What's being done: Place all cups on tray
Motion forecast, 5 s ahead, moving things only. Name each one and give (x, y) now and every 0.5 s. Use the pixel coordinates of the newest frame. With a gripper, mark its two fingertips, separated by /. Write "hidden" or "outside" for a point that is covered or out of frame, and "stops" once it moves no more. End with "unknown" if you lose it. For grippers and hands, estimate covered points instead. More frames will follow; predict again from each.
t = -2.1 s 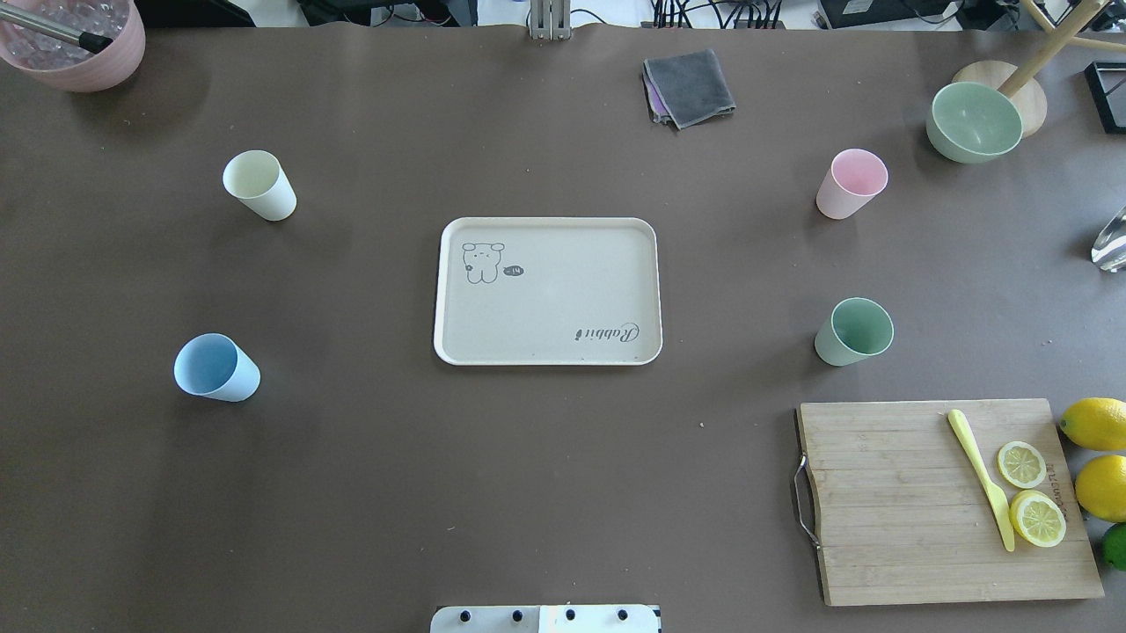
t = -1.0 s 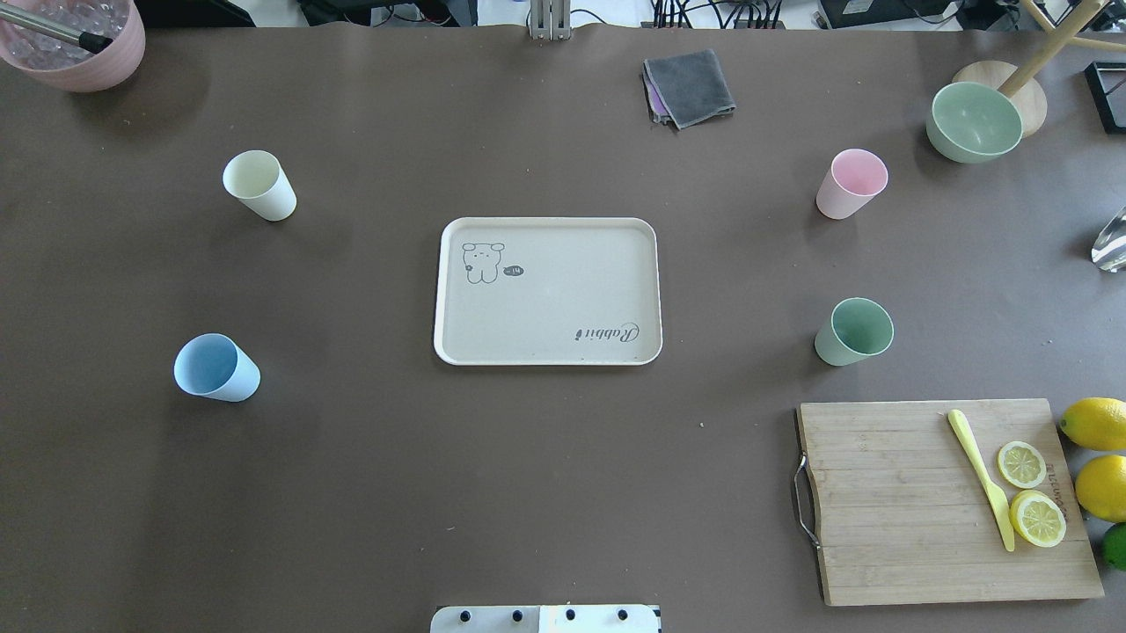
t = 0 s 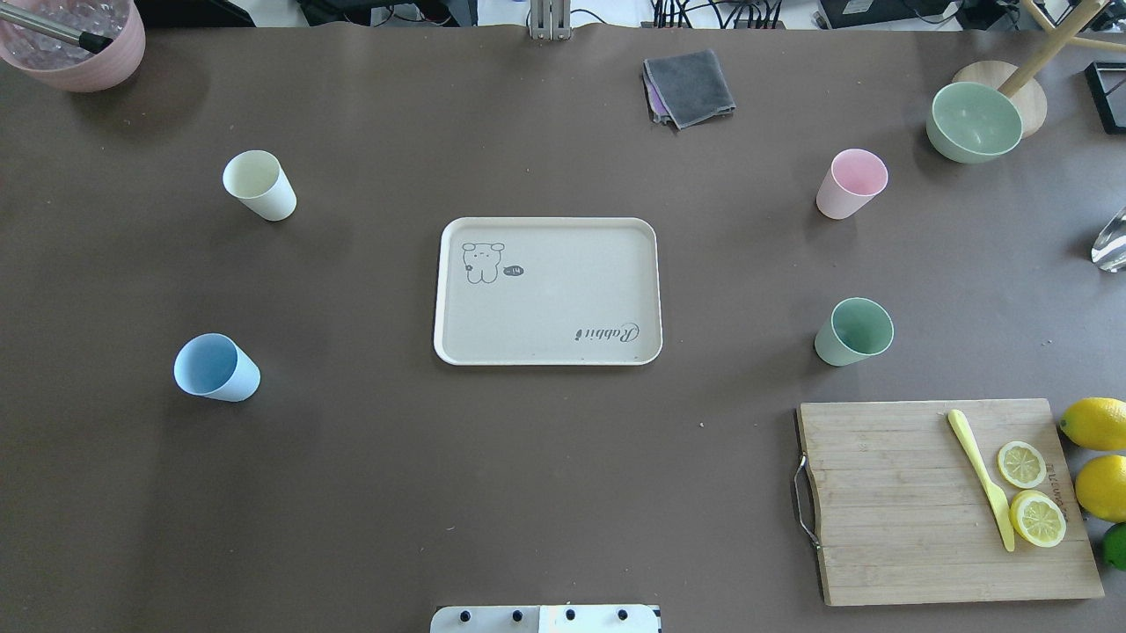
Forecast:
blue cup: (216, 368) (216, 368) (216, 368) (216, 368) (216, 368) (216, 368) (248, 355) (310, 329) (372, 304) (421, 299) (456, 312)
robot's left gripper: outside outside outside outside/(40, 303) (117, 324)/(169, 320) (181, 359)/(228, 360) (201, 365)/(240, 367) (235, 360)/(240, 360) (311, 317)/(313, 317) (416, 315)/(418, 315) (458, 332)/(460, 332)
robot's right gripper: outside outside outside (1116, 280)/outside (1006, 278)/(1073, 269) (975, 294)/(1041, 281) (968, 298)/(1034, 285) (923, 298)/(986, 286) (878, 316)/(940, 306) (868, 334)/(924, 325) (869, 344)/(903, 337)

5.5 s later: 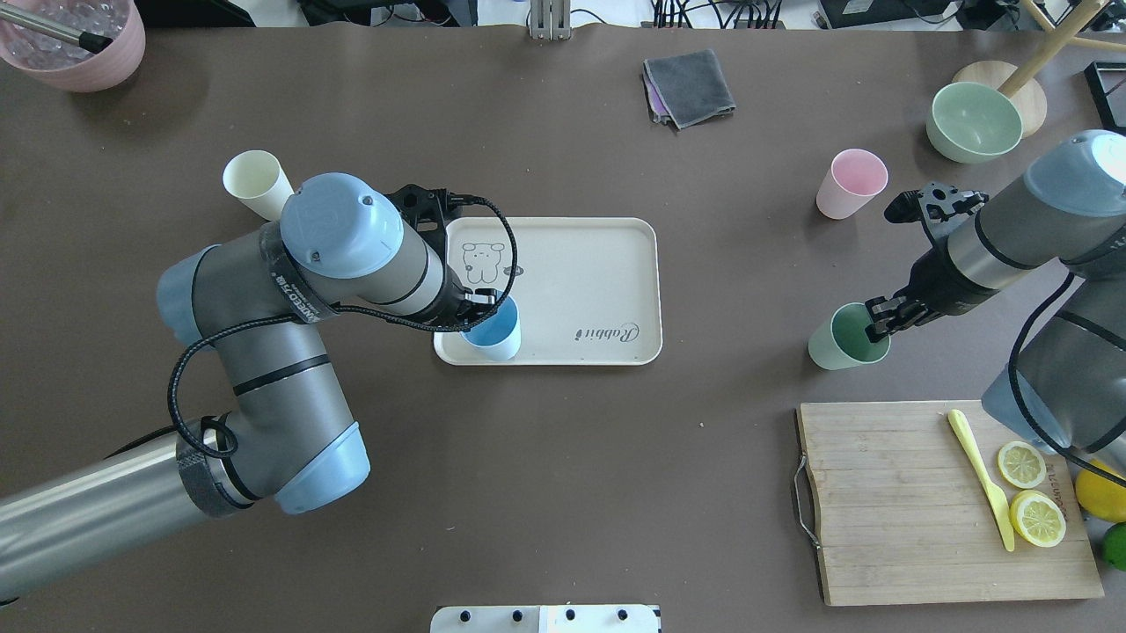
green cup: (850, 336) (776, 316) (675, 289) (622, 286) (610, 304) stops
cream cup: (260, 185) hidden hidden hidden (260, 185) (260, 185) (260, 185) (293, 177) (401, 184) (468, 215) (487, 233)
pink cup: (851, 183) hidden hidden hidden hidden (851, 183) (851, 183) (851, 183) (851, 183) (851, 183) (821, 175)
robot's left gripper: (469, 328)/(470, 328) (445, 312)/(475, 309) (366, 272)/(429, 267) (263, 233)/(325, 233) (229, 170)/(287, 169) (223, 182)/(277, 181) (230, 208)/(266, 208) (296, 193)/(297, 193) (392, 200)/(393, 200) (457, 229)/(459, 229) (453, 246)/(484, 242)
robot's right gripper: (870, 336)/(872, 336) (825, 305)/(827, 304) (703, 274)/(705, 274) (634, 303)/(639, 303) (622, 283)/(661, 284) (671, 204)/(740, 212) (788, 155)/(855, 157) (878, 141)/(945, 137) (869, 172)/(933, 166) (863, 188)/(924, 181) (857, 178)/(881, 175)

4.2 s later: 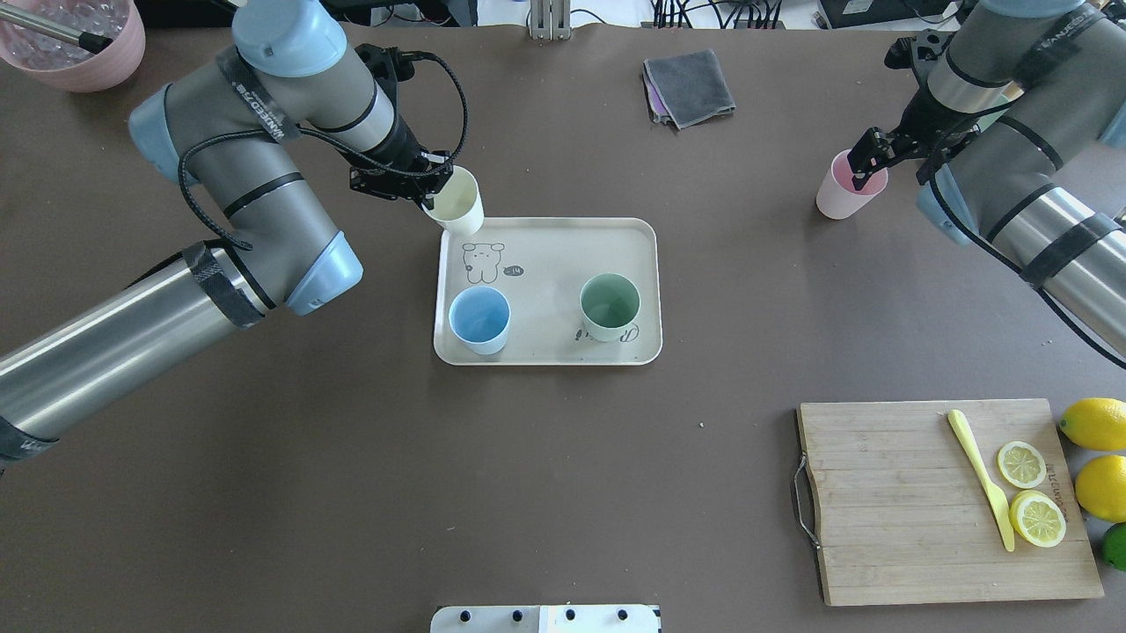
cream cup: (452, 199) (484, 231) stops
pink cup: (851, 183) (851, 183) (779, 170) (639, 203) (623, 219) (608, 234) stops
robot's left gripper: (431, 214)/(433, 214) (468, 246)/(471, 245) (404, 215)/(456, 209) (279, 177)/(341, 177) (253, 182)/(313, 184) (167, 197)/(227, 205) (11, 246)/(68, 263) outside outside outside outside
robot's right gripper: (863, 184)/(926, 176) (865, 188)/(913, 184) (812, 162)/(818, 162) (670, 203)/(672, 203) (626, 237)/(636, 237) (707, 167)/(758, 171) (940, 180)/(1007, 177) (1124, 246)/outside outside stops

